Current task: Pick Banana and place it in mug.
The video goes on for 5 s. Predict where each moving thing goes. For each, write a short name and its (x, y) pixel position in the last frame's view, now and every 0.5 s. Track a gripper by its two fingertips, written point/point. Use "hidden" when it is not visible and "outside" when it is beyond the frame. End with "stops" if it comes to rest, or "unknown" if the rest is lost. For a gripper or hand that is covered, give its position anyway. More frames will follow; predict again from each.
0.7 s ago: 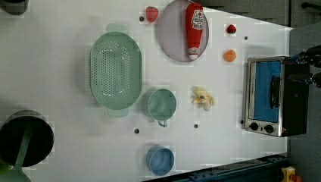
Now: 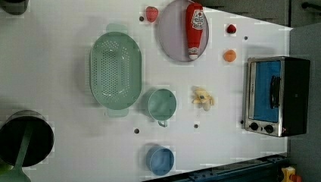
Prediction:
peeled toy banana: (203, 99) (203, 99) (203, 99) (202, 98) (202, 97) (210, 96) (242, 94) (274, 96) (203, 117) (180, 114) (176, 107)
black robot gripper: outside outside (217, 101)/(218, 101) (201, 100)/(201, 102) (197, 100)/(197, 102) (206, 99)/(207, 101) (236, 98)/(236, 101) (265, 101)/(265, 104) (197, 122)/(197, 125) (174, 117)/(173, 121) (170, 108)/(174, 113)

